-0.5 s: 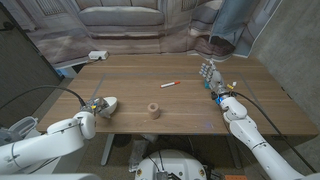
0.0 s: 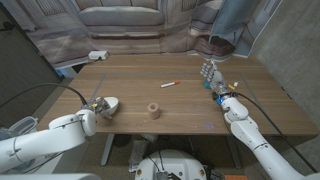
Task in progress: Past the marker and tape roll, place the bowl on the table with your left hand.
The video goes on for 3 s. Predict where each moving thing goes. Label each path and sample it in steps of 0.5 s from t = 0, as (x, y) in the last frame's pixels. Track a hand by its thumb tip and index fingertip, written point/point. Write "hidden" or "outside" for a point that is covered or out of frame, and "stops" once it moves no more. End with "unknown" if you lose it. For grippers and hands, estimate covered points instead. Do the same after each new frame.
left robot hand: (111, 118)/(110, 107) (114, 119)/(111, 109) (117, 119)/(112, 111) (117, 119)/(112, 112) (116, 118)/(111, 110) (116, 116)/(111, 108) (117, 114)/(112, 106)

